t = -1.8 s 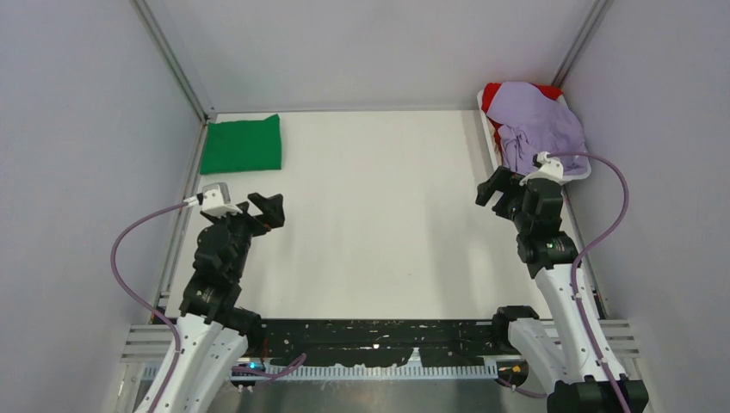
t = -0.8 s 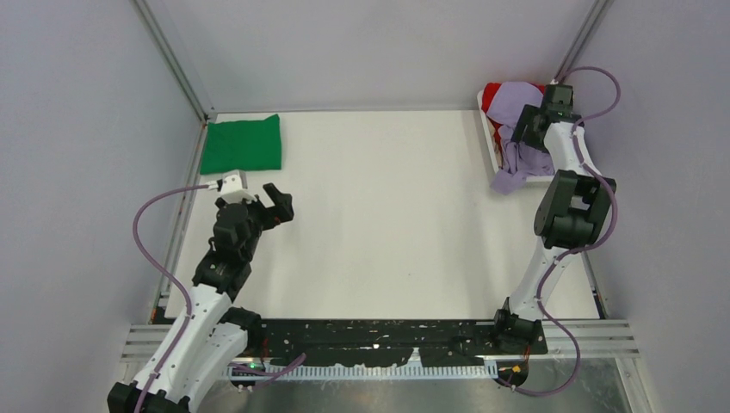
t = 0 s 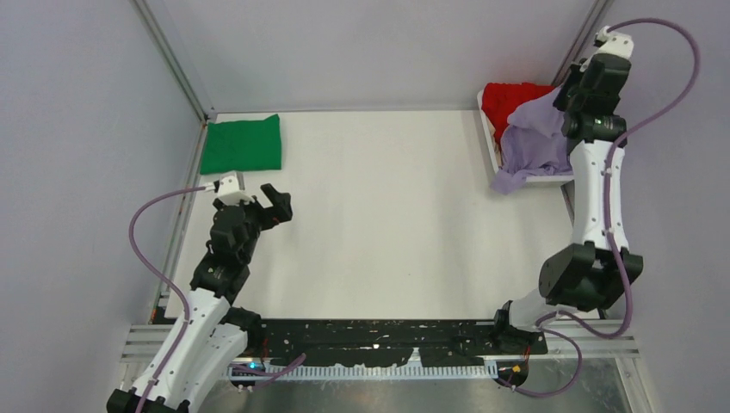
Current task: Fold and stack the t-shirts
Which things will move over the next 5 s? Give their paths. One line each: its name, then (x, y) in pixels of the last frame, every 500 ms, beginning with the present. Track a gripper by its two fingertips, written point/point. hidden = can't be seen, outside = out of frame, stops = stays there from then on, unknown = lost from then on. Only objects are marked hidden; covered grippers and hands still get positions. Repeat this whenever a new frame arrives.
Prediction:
purple t-shirt: (537, 138) (533, 124) (372, 134) (370, 195) (383, 209) (383, 209) (390, 205) (395, 194) (387, 181) (373, 200) (362, 220)
robot's left gripper: (255, 202)/(287, 193) (253, 200)/(284, 192) (251, 202)/(282, 193) (246, 219)/(276, 206) (288, 247)/(315, 238) (309, 270)/(335, 266) (330, 255)/(338, 255) (321, 216)/(322, 216) (275, 162)/(276, 162) (163, 143)/(164, 143) (238, 109)/(239, 109)
robot's right gripper: (565, 91)/(567, 91) (528, 52)/(530, 52) (404, 54)/(405, 53) (438, 143)/(450, 143) (443, 176)/(475, 178) (443, 190)/(475, 192) (450, 184)/(477, 194) (453, 183)/(454, 184) (482, 126)/(484, 126) (556, 117)/(557, 117) (477, 138)/(479, 138)

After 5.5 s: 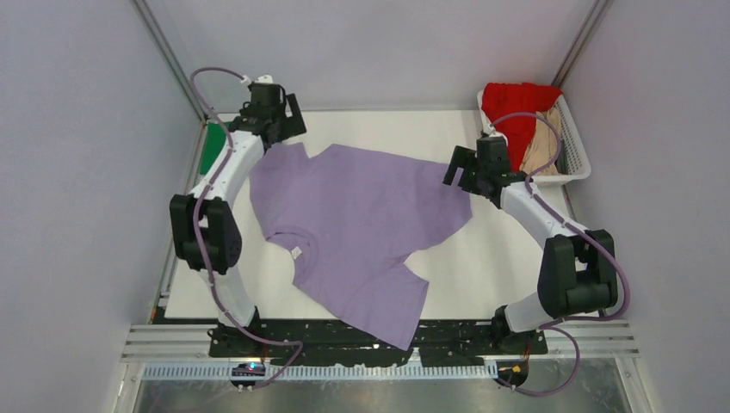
purple t-shirt: (354, 229) (354, 228) (354, 227) (346, 227) (343, 227) (343, 227) (345, 223) (357, 219) (365, 222) (369, 214) (369, 200)
robot's left gripper: (269, 137)/(300, 128) (308, 242)/(338, 236) (298, 227)/(322, 212) (283, 221)/(309, 206) (280, 220)/(306, 205) (304, 243)/(332, 234) (299, 241)/(325, 228) (280, 227)/(308, 215) (285, 214)/(313, 201) (311, 179)/(333, 162) (325, 139)/(347, 123)
robot's right gripper: (445, 179)/(474, 187) (444, 175)/(473, 183) (451, 186)/(454, 187) (402, 184)/(404, 183) (421, 206)/(451, 203) (432, 192)/(456, 199) (431, 187)/(432, 188) (477, 168)/(482, 168) (456, 179)/(489, 178) (466, 202)/(493, 216) (465, 193)/(490, 207)

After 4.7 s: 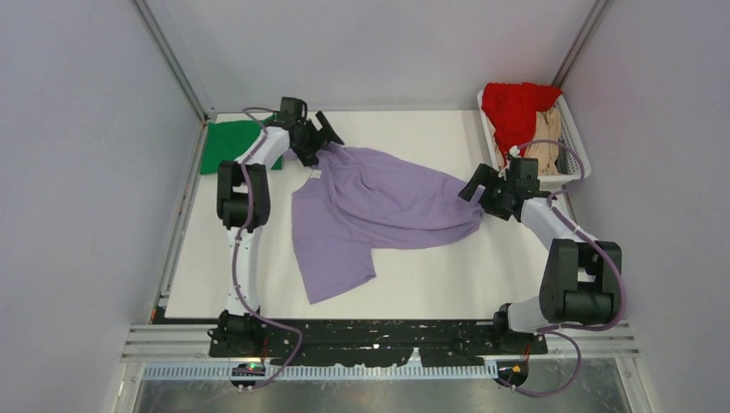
purple t-shirt: (370, 210) (369, 195) (371, 195) (372, 194) (380, 187) (370, 181) (332, 210) (369, 222) (374, 249) stops
robot's left gripper: (324, 161)/(344, 143) (305, 158)/(333, 145) (281, 275)/(311, 266) (309, 246)/(320, 242) (322, 212)/(323, 212) (262, 137)/(263, 137) (147, 137)/(148, 137) (218, 71)/(220, 71) (287, 137)/(317, 135) (305, 180)/(333, 172) (297, 219)/(322, 205)
robot's right gripper: (460, 196)/(485, 209) (472, 196)/(499, 210) (473, 232)/(494, 244) (464, 222)/(479, 230) (470, 212)/(471, 212) (508, 144)/(509, 145) (577, 158)/(579, 158) (528, 149)/(530, 149) (451, 181)/(476, 189) (445, 186)/(473, 193) (442, 189)/(470, 195)

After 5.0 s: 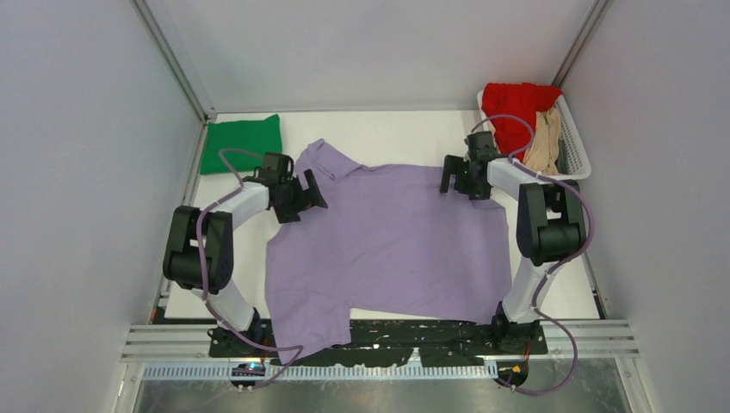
robot's left gripper: (299, 218)/(325, 205) (289, 218)/(314, 203) (296, 185)/(319, 169) (322, 177)/(339, 164) (332, 174)/(339, 168) (335, 172)/(335, 171) (362, 121)/(363, 121) (355, 134)/(378, 129) (334, 148)/(357, 136) (341, 152)/(354, 129) (353, 112)/(363, 89)
robot's right gripper: (442, 192)/(470, 197) (456, 163)/(485, 165) (447, 176)/(476, 174) (443, 180)/(472, 181) (442, 176)/(472, 177) (444, 174)/(474, 176) (452, 174)/(483, 176) (450, 177)/(481, 178) (427, 179)/(457, 176) (433, 176)/(464, 175) (441, 178)/(474, 176)

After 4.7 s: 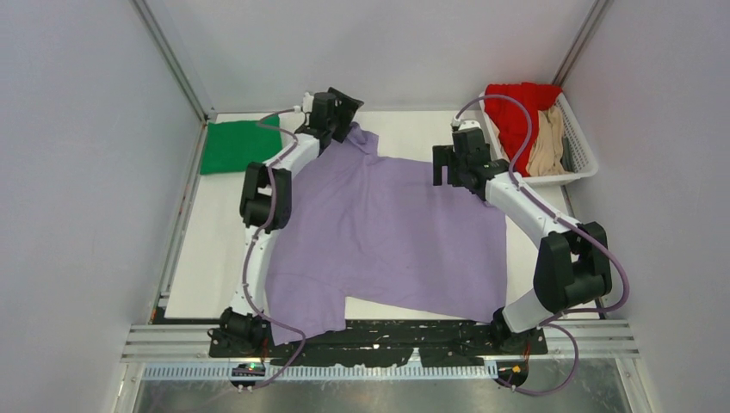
purple t-shirt: (375, 233) (375, 231) (375, 230) (369, 234) (364, 236) (364, 236) (365, 235) (366, 234) (366, 234) (369, 222) (371, 210)
robot's left gripper: (350, 127)/(361, 102) (344, 122)/(361, 102) (326, 188)/(350, 175) (302, 224)/(325, 208) (294, 225)/(316, 208) (295, 202)/(316, 185) (296, 191)/(318, 174) (295, 188)/(321, 174) (308, 210)/(337, 202) (316, 197)/(343, 187) (320, 175)/(345, 162)
robot's right gripper: (438, 177)/(470, 176) (442, 180)/(474, 180) (444, 191)/(474, 195) (444, 193)/(475, 196) (436, 178)/(464, 182) (436, 173)/(462, 179) (435, 161)/(460, 164) (440, 165)/(468, 164) (433, 217)/(463, 217) (436, 200)/(464, 204) (439, 177)/(466, 182)

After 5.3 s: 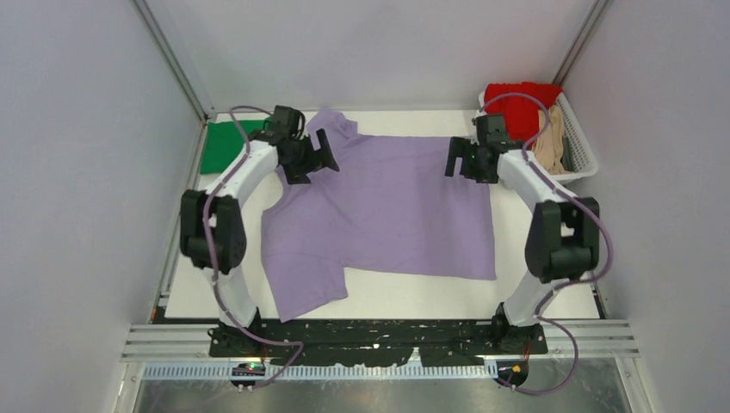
purple t-shirt: (371, 208) (372, 207) (372, 206) (372, 206) (372, 206) (372, 207) (372, 210) (377, 207) (376, 193) (375, 184) (376, 182)
robot's left gripper: (312, 181)/(339, 169) (284, 280)/(317, 273) (278, 312)/(302, 303) (295, 307)/(297, 307) (299, 308)/(300, 307) (301, 310)/(302, 310) (300, 321)/(301, 321) (331, 279)/(331, 279) (319, 209)/(320, 208) (308, 175)/(308, 175) (309, 157)/(311, 155)
robot's right gripper: (446, 175)/(476, 180) (468, 191)/(498, 203) (469, 195)/(499, 207) (475, 200)/(505, 215) (477, 257)/(502, 279) (481, 269)/(491, 280) (489, 272)/(490, 273) (479, 251)/(480, 252) (482, 212)/(483, 212) (488, 200)/(489, 200) (485, 193)/(487, 195)

